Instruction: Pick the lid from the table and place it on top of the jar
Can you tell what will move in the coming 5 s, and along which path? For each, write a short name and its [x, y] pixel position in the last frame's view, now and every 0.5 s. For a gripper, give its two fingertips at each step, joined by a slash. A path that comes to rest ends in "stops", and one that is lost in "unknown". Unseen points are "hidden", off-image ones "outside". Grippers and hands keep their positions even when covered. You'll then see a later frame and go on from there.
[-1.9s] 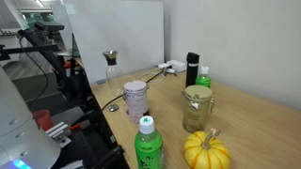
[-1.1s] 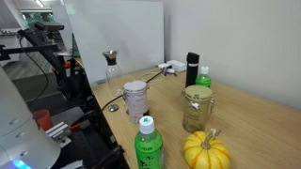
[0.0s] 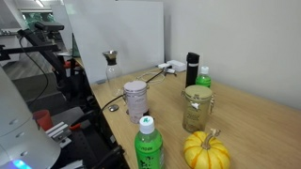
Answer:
gripper: outside [109, 24]/[105, 22] [106, 27]/[102, 25] [106, 29]/[102, 27] [96, 57]/[93, 53] [93, 63]/[91, 60] [94, 63]/[92, 59] [98, 71]/[100, 67] [98, 81]/[103, 77] [100, 87]/[106, 81] [101, 87]/[107, 81]

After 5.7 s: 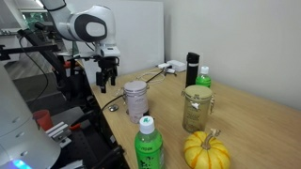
gripper: [105, 92]/[113, 85] [104, 100]/[113, 93] [104, 101]/[114, 94] [106, 102]/[116, 95] [106, 106]/[117, 98] [106, 107]/[116, 100] [108, 108]/[116, 102] [111, 106]/[114, 103] [112, 104]/[112, 104] [111, 105]/[114, 103] [107, 106]/[115, 100]

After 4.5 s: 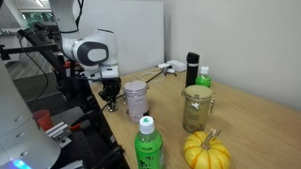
round metal lid: [113, 108] [112, 108] [112, 108] [112, 108] [113, 108] [115, 106] [118, 101] [123, 91] [127, 79] [130, 73] [130, 68]
gripper: [111, 105]/[114, 103] [106, 106]/[115, 99] [108, 107]/[119, 99] [110, 107]/[117, 101] [112, 106]/[114, 104] [113, 104]/[113, 104] [116, 99]/[117, 99] [124, 89]/[124, 88] [128, 75]/[129, 75] [128, 71]/[128, 71] [128, 68]/[129, 68]

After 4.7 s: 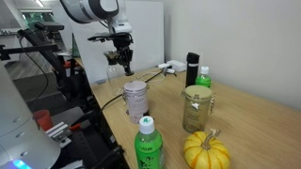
round metal lid: [130, 74] [131, 63] [132, 52] [132, 48] [130, 46] [122, 41] [110, 43] [106, 48] [109, 50] stops
gripper: [128, 71]/[128, 71] [129, 62]/[129, 61] [132, 49]/[132, 49] [130, 47]/[131, 46] [129, 46]/[129, 45] [121, 39]/[121, 39] [109, 41]/[109, 41] [104, 46]/[105, 46] [108, 48]/[108, 47] [109, 51]/[109, 51] [109, 54]/[109, 54]

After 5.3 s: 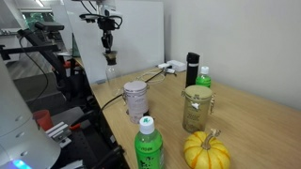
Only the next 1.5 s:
gripper: [109, 55]/[109, 55] [108, 55]/[110, 52] [112, 50]/[114, 47] [116, 44]/[118, 41]

